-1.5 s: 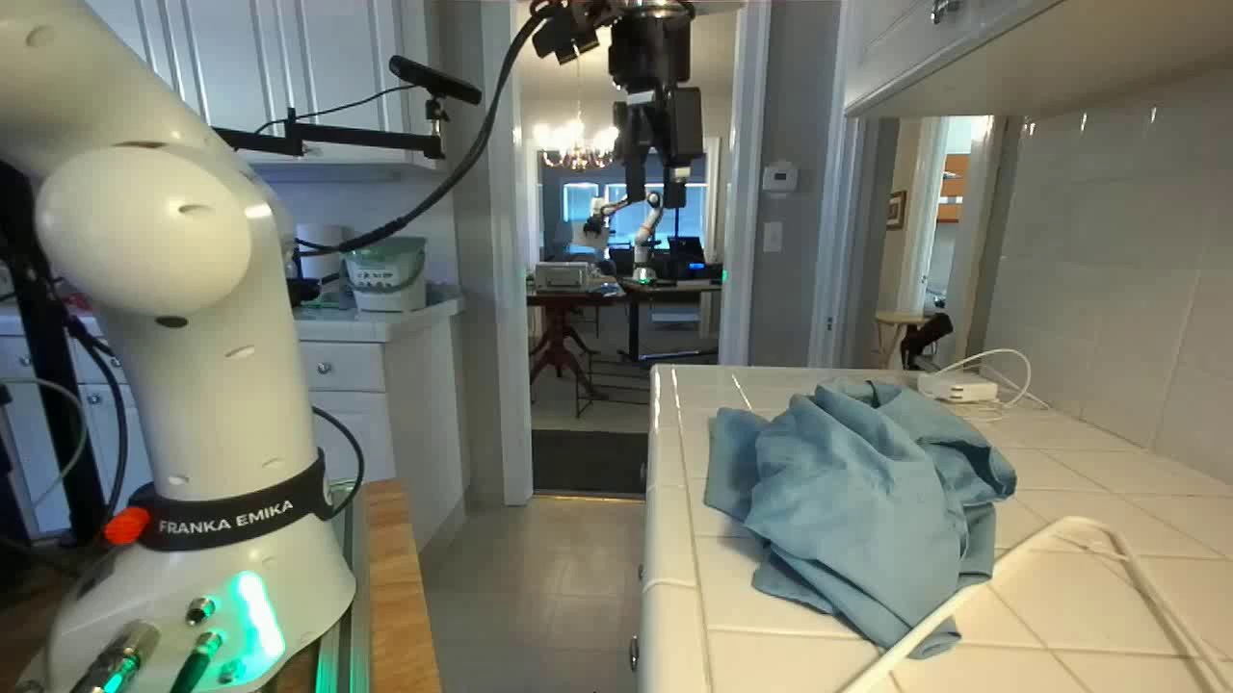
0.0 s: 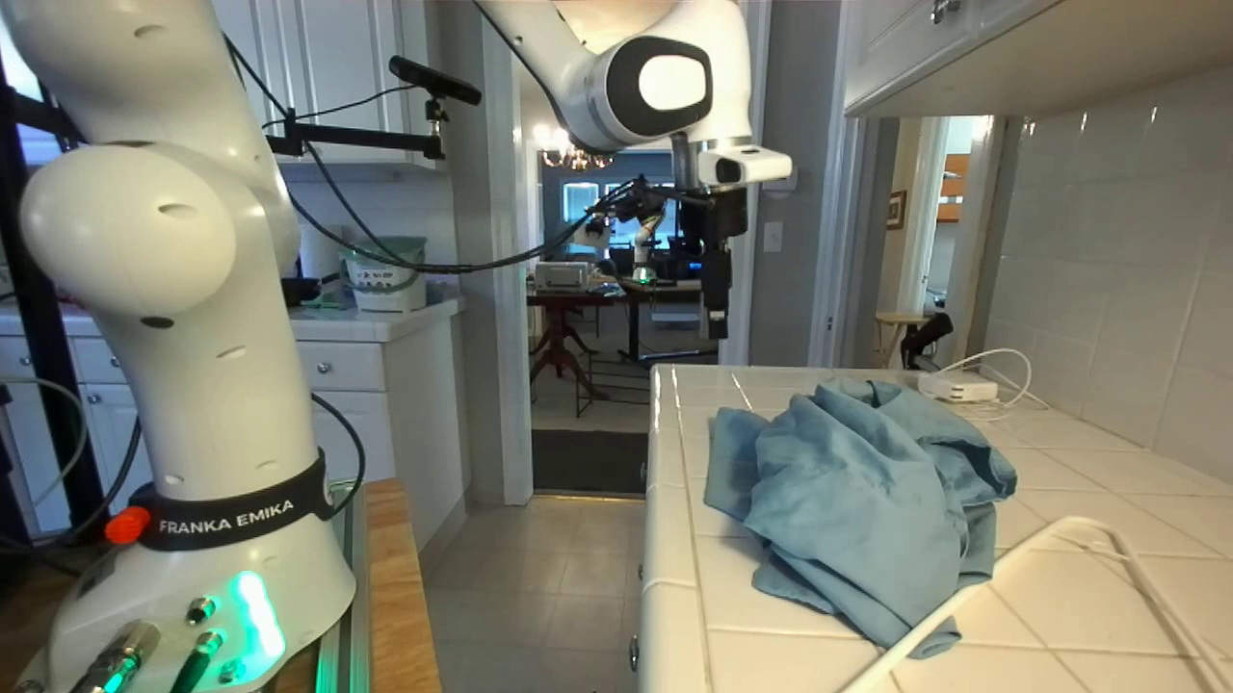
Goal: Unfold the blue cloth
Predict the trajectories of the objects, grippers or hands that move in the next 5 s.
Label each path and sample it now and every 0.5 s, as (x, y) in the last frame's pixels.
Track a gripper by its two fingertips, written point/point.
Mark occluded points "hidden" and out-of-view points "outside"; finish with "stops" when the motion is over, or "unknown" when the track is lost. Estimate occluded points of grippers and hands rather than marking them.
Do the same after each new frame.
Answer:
blue cloth: (861, 500) (861, 500) (861, 500) (861, 500) (861, 500) (861, 500) (861, 500) (853, 482) (837, 438) (841, 415) (842, 392)
white plastic hanger: (1019, 649) (1019, 649) (1019, 649) (1019, 649) (1019, 649) (1019, 649) (1019, 648) (988, 633) (924, 596) (907, 570) (891, 547)
gripper: (718, 336)/(719, 316) (713, 372)/(728, 351) (716, 374)/(732, 354) (706, 393)/(737, 373) (713, 417)/(752, 398) (725, 429)/(745, 421) (737, 426)/(739, 426) (746, 403)/(748, 403) (792, 333)/(793, 332) (816, 279)/(817, 279) (801, 232)/(802, 231)

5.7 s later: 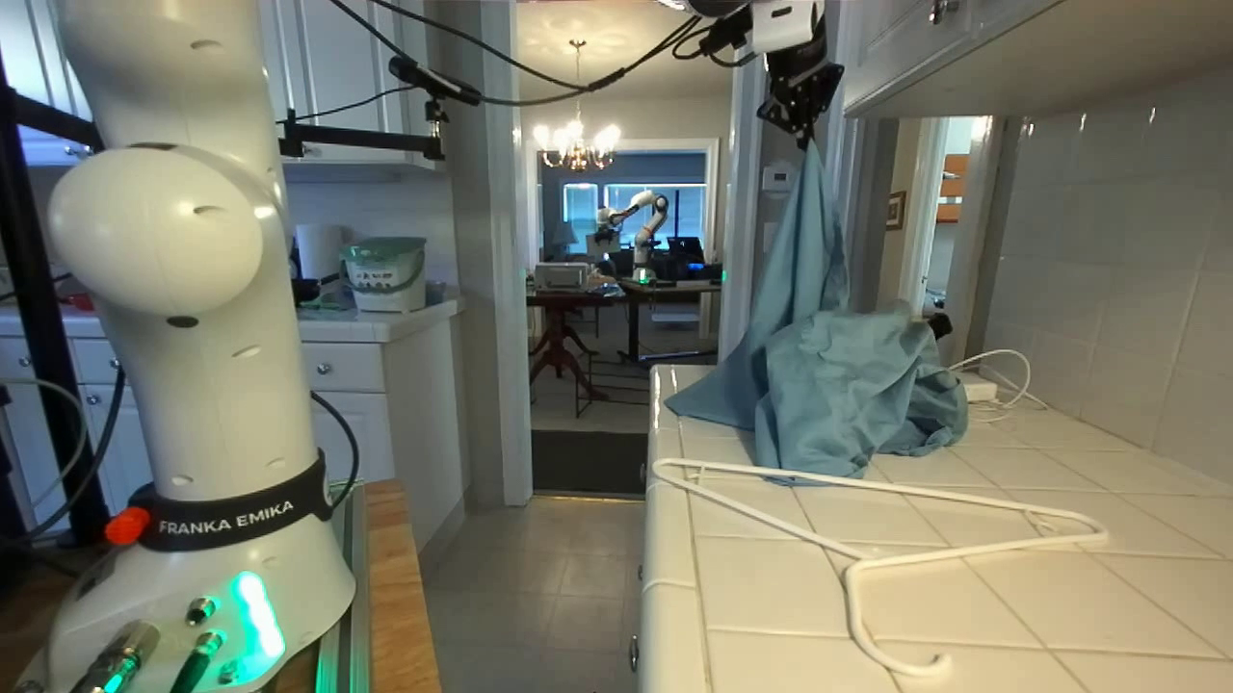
blue cloth: (825, 360) (827, 372) (830, 385) (832, 395) (832, 399) stops
gripper: (807, 148)/(809, 147) (812, 126)/(814, 125) (817, 214)/(819, 213) (813, 261)/(814, 261) (827, 308)/(828, 307) (814, 325)/(816, 322) (801, 299)/(817, 278) (761, 306)/(799, 278) (773, 369)/(836, 348) (760, 396)/(832, 386) (759, 412)/(812, 407)

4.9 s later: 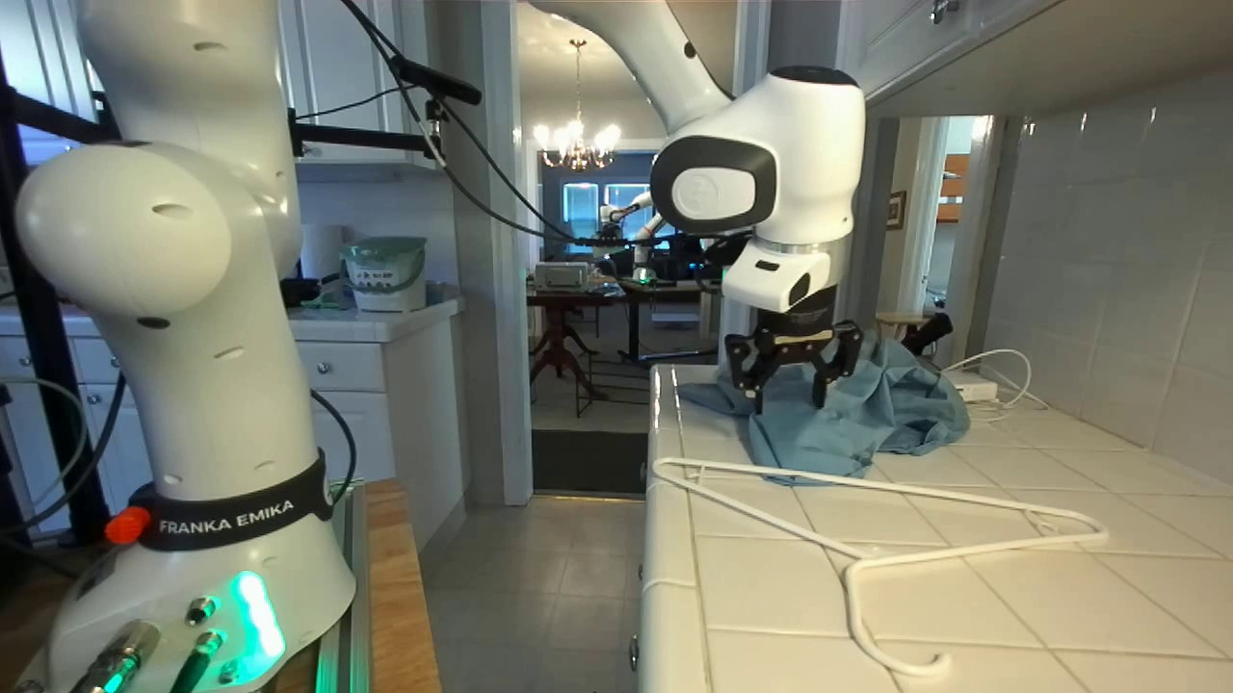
blue cloth: (832, 406) (832, 406) (832, 406) (833, 405) (839, 400) (861, 385) (897, 360) (910, 347) (892, 349) (861, 322) (831, 278)
gripper: (758, 409)/(816, 402) (759, 423)/(809, 418) (771, 430)/(834, 418) (790, 447)/(812, 443) (816, 414)/(818, 413) (859, 329)/(861, 328) (935, 234)/(938, 232) (976, 154)/(978, 152) (879, 181)/(881, 179) (814, 156)/(815, 154) (817, 89)/(818, 88)

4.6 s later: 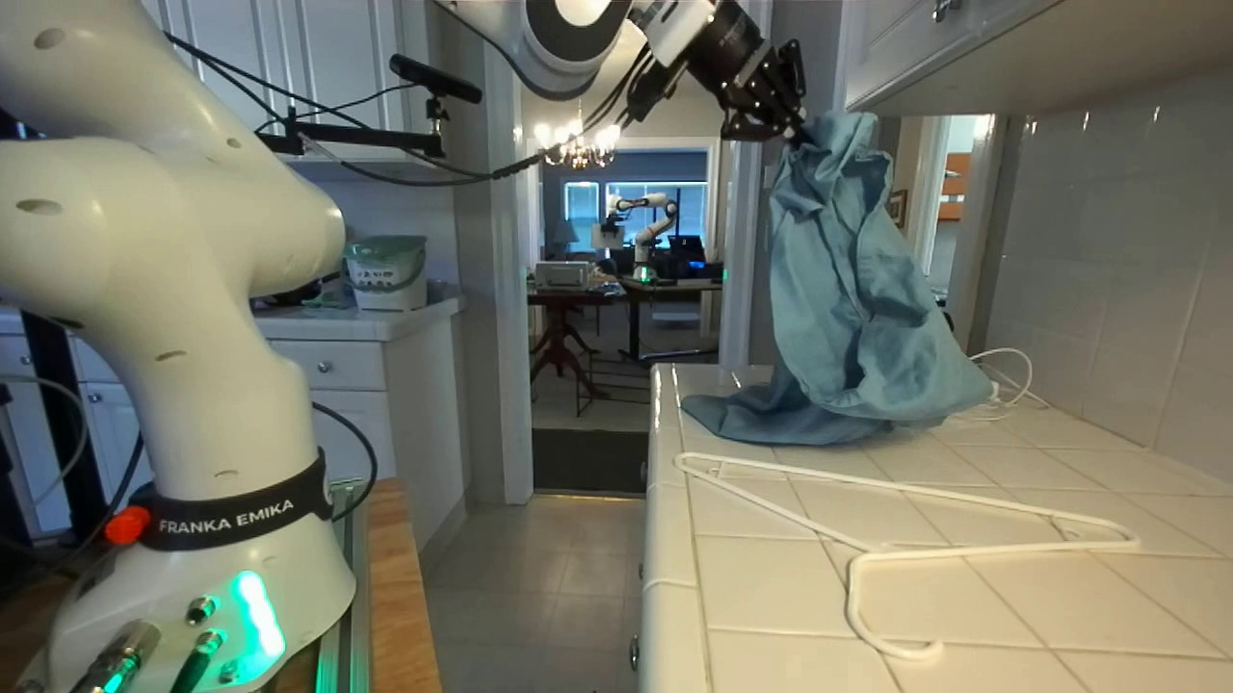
blue cloth: (855, 314) (825, 269) (788, 275) (858, 407) (913, 456) (946, 496) (938, 527) stops
gripper: (807, 145)/(808, 144) (821, 68)/(822, 66) (824, 11)/(826, 8) (957, 182)/(960, 179) (1107, 354)/(1111, 352) (1230, 372)/outside (1206, 505)/(1209, 503) (1162, 466)/(1206, 433) (930, 363)/(1003, 325) (866, 347)/(943, 331) (847, 382)/(922, 385)

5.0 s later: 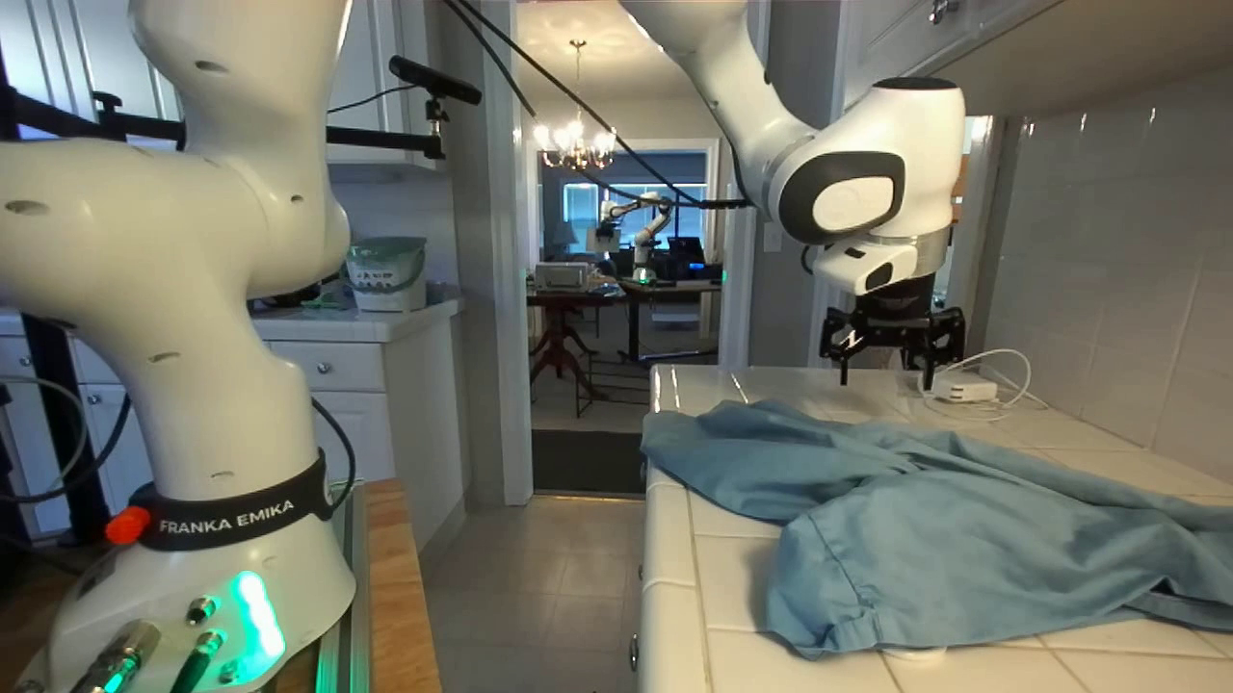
blue cloth: (938, 529) (938, 529) (938, 529) (938, 529) (938, 527) (936, 513) (935, 499) (928, 472) stops
white plastic hanger: (896, 527) (896, 527) (896, 527) (896, 527) (896, 527) (894, 520) (892, 514) (888, 495) stops
gripper: (847, 382)/(922, 385) (828, 407)/(902, 416) (828, 434)/(900, 446) (847, 443)/(882, 449) (862, 433)/(864, 433) (864, 375)/(866, 375) (866, 336)/(867, 336) (845, 304)/(846, 303) (834, 313)/(843, 307) (831, 319)/(860, 293) (845, 324)/(896, 278)

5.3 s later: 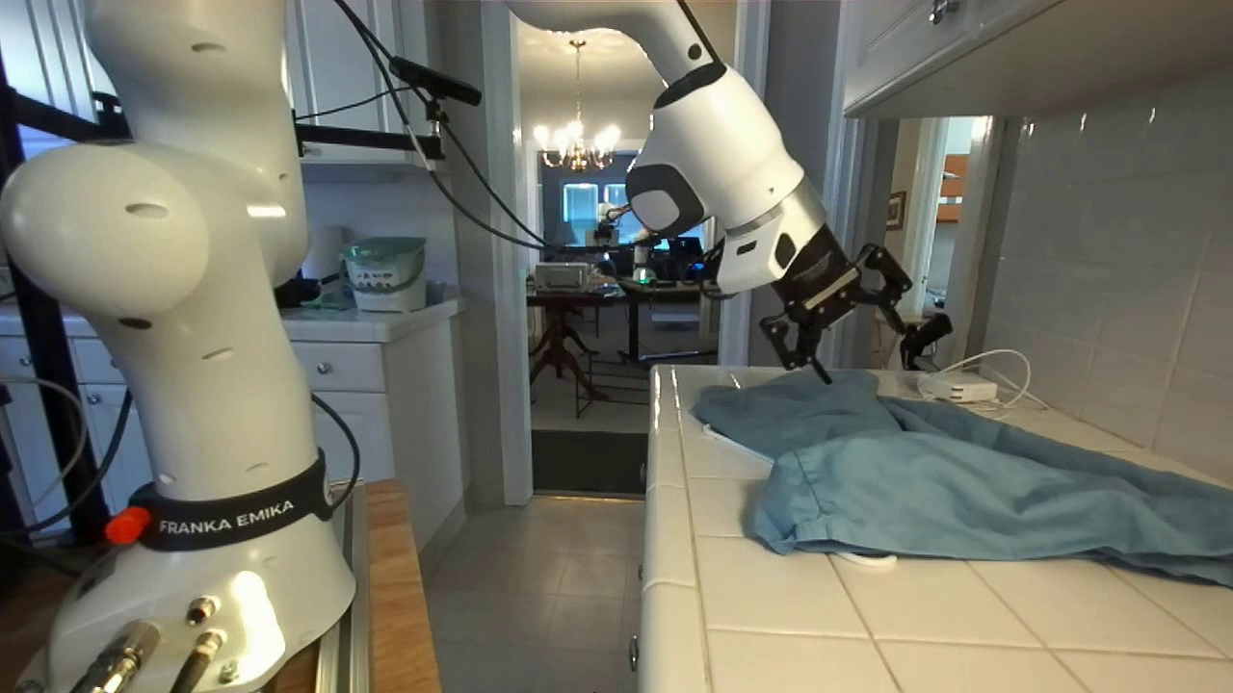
blue cloth: (932, 479) (932, 479) (932, 479) (935, 479) (942, 479) (951, 473) (955, 460) (954, 459) (910, 463) (891, 491) (884, 528)
gripper: (830, 375)/(896, 330) (772, 467)/(860, 436) (780, 485)/(840, 469) (806, 483)/(814, 481) (821, 453)/(823, 453) (849, 417)/(851, 416) (892, 354)/(895, 352) (903, 354)/(906, 352) (801, 305)/(804, 304) (693, 254)/(697, 253) (751, 443)/(755, 442)

